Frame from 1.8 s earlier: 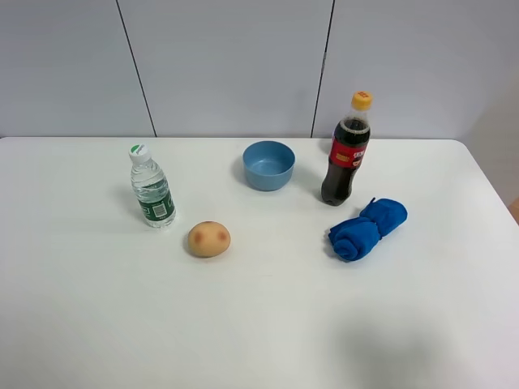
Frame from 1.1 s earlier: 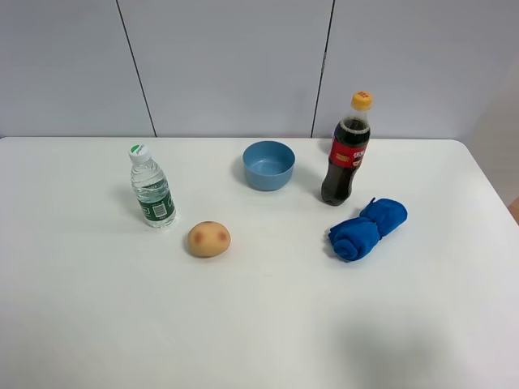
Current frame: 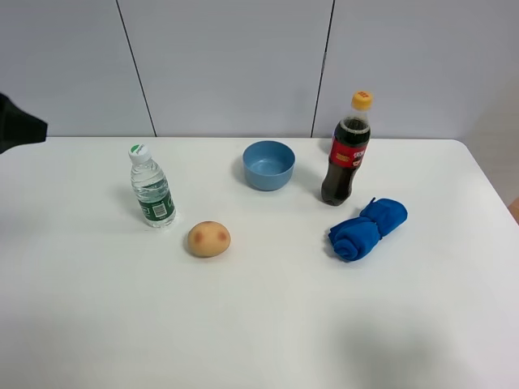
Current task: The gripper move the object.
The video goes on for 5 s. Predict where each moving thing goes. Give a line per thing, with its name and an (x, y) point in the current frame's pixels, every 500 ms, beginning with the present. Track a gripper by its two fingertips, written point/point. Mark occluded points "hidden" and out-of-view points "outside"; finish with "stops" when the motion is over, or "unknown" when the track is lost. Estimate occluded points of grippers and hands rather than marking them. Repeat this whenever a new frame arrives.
rolled blue cloth: (367, 229) (367, 229) (367, 229) (367, 229) (367, 229) (367, 229) (367, 229) (367, 229) (367, 229) (367, 229) (387, 196)
black robot gripper: (45, 139)/(46, 126) (167, 124)/(173, 113) (249, 171)/(256, 160) (298, 193)/(302, 182) (340, 210)/(342, 200) (383, 227)/(381, 217) (393, 234)/(375, 214) (384, 246)/(355, 217) (377, 251)/(346, 221) (371, 246)/(352, 226) (386, 212)/(372, 196)

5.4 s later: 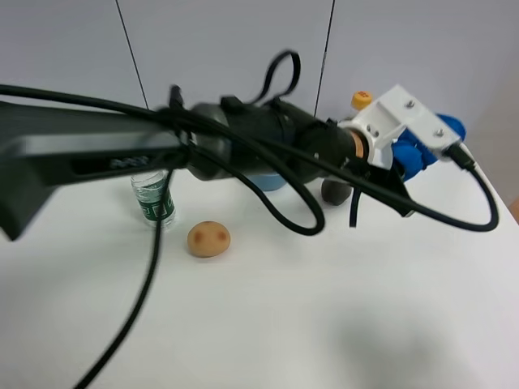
rolled blue cloth: (412, 154) (306, 95) (107, 71) (70, 163) (75, 229) (85, 259) (95, 271) stops
black robot gripper: (408, 171)/(392, 156) (306, 111)/(291, 92) (117, 92)/(112, 71) (84, 179)/(77, 160) (91, 243)/(84, 225) (95, 273)/(91, 257) (109, 285)/(104, 263) (113, 285)/(111, 256) (91, 241)/(92, 224) outside outside

